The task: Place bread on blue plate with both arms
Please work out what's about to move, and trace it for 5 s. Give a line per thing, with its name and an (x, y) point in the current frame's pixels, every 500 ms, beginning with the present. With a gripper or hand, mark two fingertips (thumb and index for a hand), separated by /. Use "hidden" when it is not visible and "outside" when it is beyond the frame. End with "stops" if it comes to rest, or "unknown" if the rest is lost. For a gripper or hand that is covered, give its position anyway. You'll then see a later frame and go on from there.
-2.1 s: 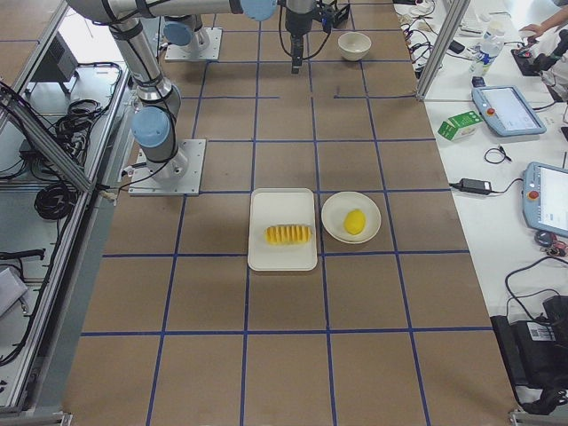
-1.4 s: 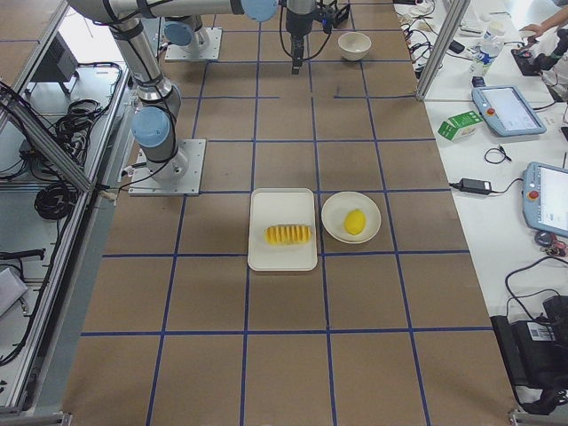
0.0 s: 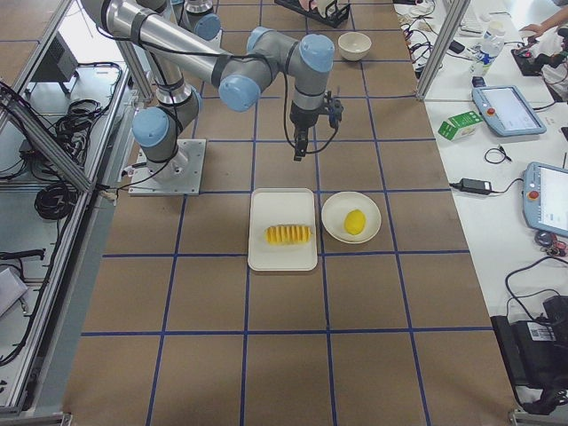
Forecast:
yellow ridged bread: (288, 234) (288, 234) (288, 234) (288, 235) (288, 235) (288, 236) (292, 213) (297, 182) (301, 152) (300, 121) (299, 111)
black robot gripper: (297, 161)/(299, 154) (302, 204)/(303, 197) (303, 238)/(304, 230) (299, 246)/(300, 238) (295, 246)/(295, 237) (290, 247)/(291, 237) (293, 222)/(294, 213) (298, 189)/(299, 181) (301, 156)/(302, 149) (300, 124)/(301, 118) (299, 114)/(300, 108)

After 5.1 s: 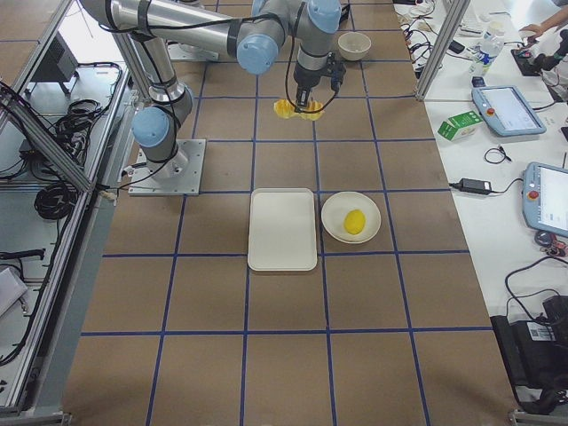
yellow ridged bread: (299, 109) (301, 100) (303, 96) (305, 93) (308, 89) (313, 76) (314, 80) (315, 84) stops
blue plate: hidden (332, 59) (328, 69) (324, 80) (319, 91) stops
black robot gripper: (299, 113)/(300, 106) (301, 104)/(302, 98) (304, 100)/(304, 94) (306, 96)/(306, 90) (308, 92)/(309, 87) (313, 79)/(313, 74) (314, 83)/(314, 78) (315, 87)/(315, 83) (318, 88)/(318, 83) (322, 89)/(322, 83) (323, 93)/(323, 87)
person's hand: (527, 38)/(519, 30) (527, 38)/(519, 30) (527, 38)/(519, 30) (527, 37)/(519, 31) (527, 36)/(518, 31) (527, 49)/(522, 51) stops

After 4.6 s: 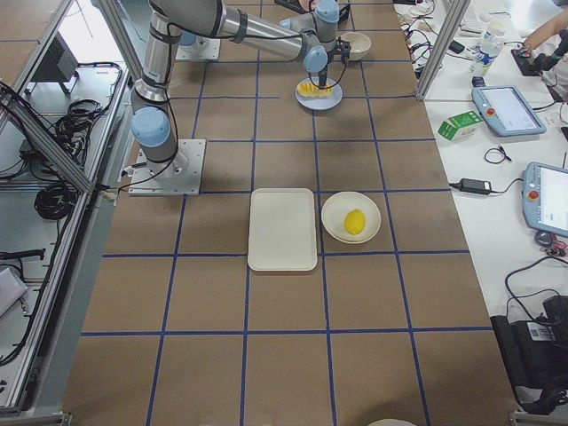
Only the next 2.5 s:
black robot gripper: (322, 90)/(322, 83) (323, 94)/(323, 87) (309, 86)/(309, 79) (299, 80)/(300, 74) (295, 79)/(296, 73) (291, 77)/(292, 72)

